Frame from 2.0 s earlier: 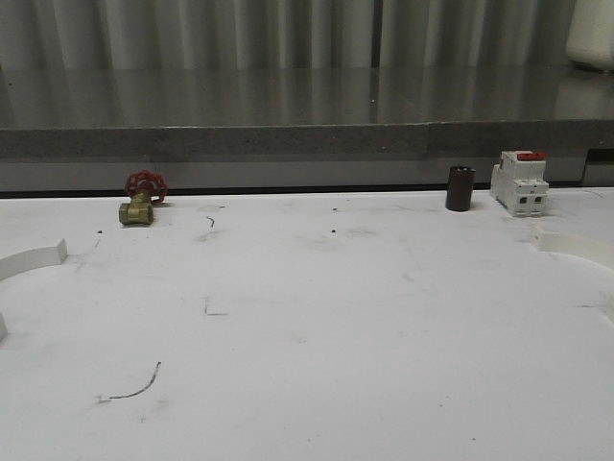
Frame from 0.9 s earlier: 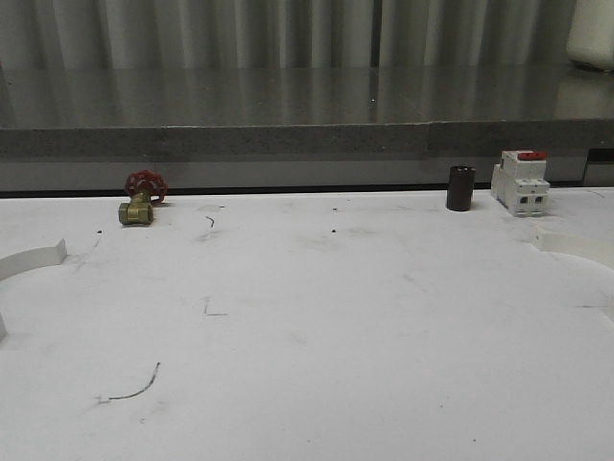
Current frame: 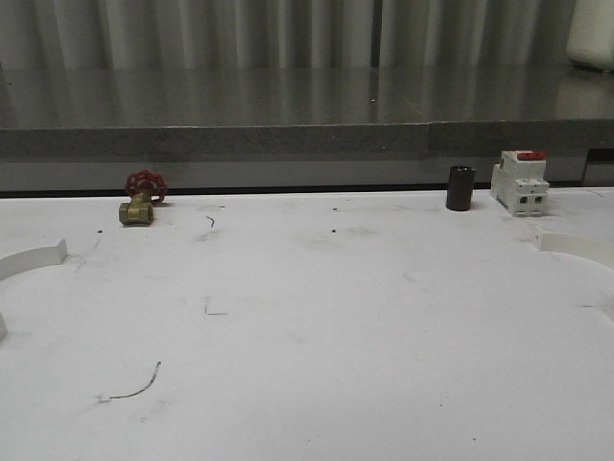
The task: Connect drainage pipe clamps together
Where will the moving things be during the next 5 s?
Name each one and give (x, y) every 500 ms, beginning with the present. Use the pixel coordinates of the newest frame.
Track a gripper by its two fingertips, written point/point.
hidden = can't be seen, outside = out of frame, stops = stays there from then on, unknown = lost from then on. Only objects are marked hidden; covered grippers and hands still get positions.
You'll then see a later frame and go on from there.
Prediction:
white half-ring pipe clamp: (6, 283) (6, 283) (6, 283) (6, 283) (6, 283) (6, 283) (5, 283) (89, 271) (190, 257) (267, 253) (263, 273)
robot's left gripper: outside outside outside outside outside outside outside (46, 257)/(63, 258) (215, 224)/(232, 225) (232, 268)/(250, 268) (226, 285)/(245, 285)

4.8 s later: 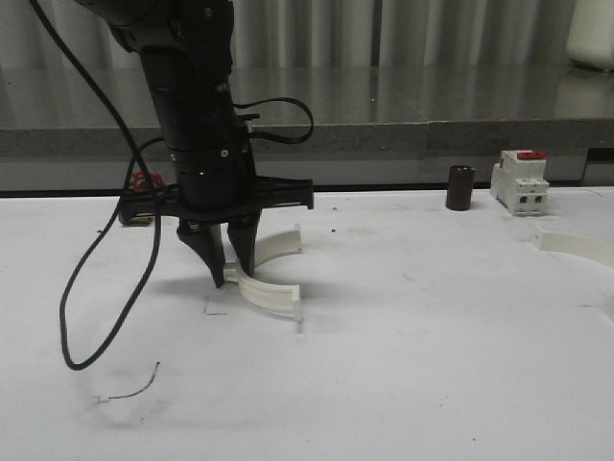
robot's left gripper: (228, 284)/(247, 283) (226, 285)/(245, 285) (217, 286)/(255, 284) (193, 189)/(237, 196) outside outside stops

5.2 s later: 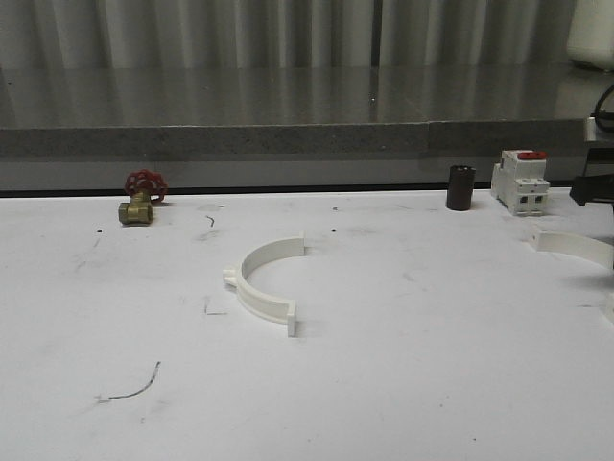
white half-ring pipe clamp: (593, 270) (591, 269) (590, 262) (471, 258) (371, 244) (346, 263) (346, 264) (346, 263) (346, 263) (345, 271) (343, 276)
robot's right gripper: outside outside outside (514, 270)/(539, 271) (394, 251)/(420, 254) (362, 270)/(386, 274) (363, 273)/(387, 277) (364, 273)/(388, 277) (363, 272)/(387, 277) (364, 276)/(388, 281) (359, 292)/(383, 297)

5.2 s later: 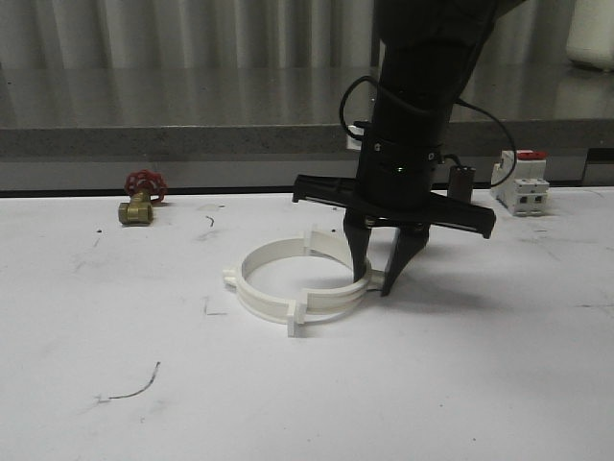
robot's right gripper: (358, 292)/(382, 297) (345, 288)/(387, 298) (346, 231)/(392, 241) (387, 73)/(437, 76) outside outside stops

